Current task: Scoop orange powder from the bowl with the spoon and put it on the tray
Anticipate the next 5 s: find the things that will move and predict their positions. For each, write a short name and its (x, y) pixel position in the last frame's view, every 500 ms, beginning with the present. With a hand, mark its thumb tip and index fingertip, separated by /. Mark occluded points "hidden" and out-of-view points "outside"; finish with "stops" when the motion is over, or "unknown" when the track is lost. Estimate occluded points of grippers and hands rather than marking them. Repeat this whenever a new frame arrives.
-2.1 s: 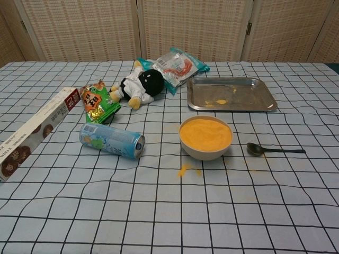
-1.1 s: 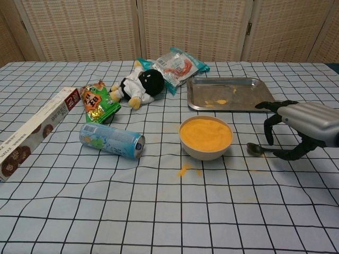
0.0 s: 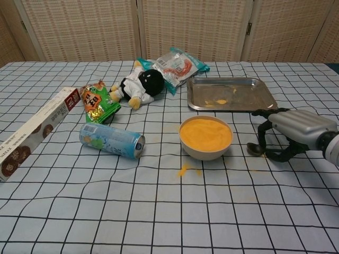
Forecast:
dark metal spoon: (273, 150) (275, 144) (261, 119) (224, 126) (216, 129) (216, 129) (216, 129) (217, 129) (219, 129) (219, 130) (217, 128)
five-fingered robot hand: (266, 154)/(263, 150) (267, 147)/(265, 144) (252, 123)/(250, 120) (221, 126)/(213, 116) (229, 121)/(218, 109) (241, 117)/(234, 111) (243, 118)/(241, 116) (244, 119)/(241, 117) (245, 121)/(243, 119) (243, 120)/(242, 118) (242, 118)/(240, 116)

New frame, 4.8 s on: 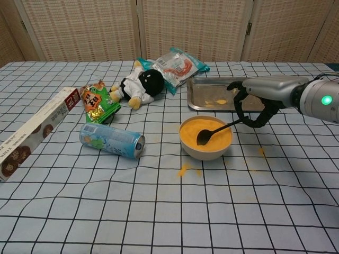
dark metal spoon: (219, 130) (214, 125) (213, 113) (218, 119) (218, 119) (214, 117) (217, 125) (224, 116) (228, 132) (221, 122) (220, 122)
five-fingered robot hand: (243, 120)/(242, 118) (239, 115)/(238, 113) (237, 101)/(235, 98) (242, 106)/(240, 103) (242, 106)/(240, 103) (236, 105)/(234, 102) (240, 115)/(238, 112) (247, 104)/(246, 101) (249, 119)/(247, 116) (244, 110)/(242, 107) (243, 111)/(241, 108)

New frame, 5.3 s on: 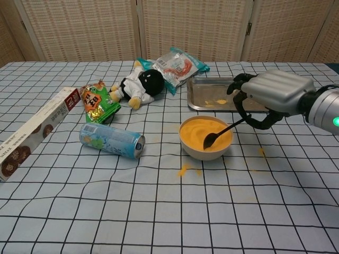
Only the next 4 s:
dark metal spoon: (224, 131) (217, 125) (212, 113) (213, 110) (214, 121) (219, 117) (222, 99) (224, 94) (220, 101)
five-fingered robot hand: (246, 120)/(244, 117) (237, 113)/(235, 110) (235, 104)/(233, 101) (236, 101)/(234, 98) (237, 112)/(235, 109) (241, 105)/(240, 101) (246, 91)/(245, 88) (251, 85)/(247, 70) (253, 83)/(244, 50)

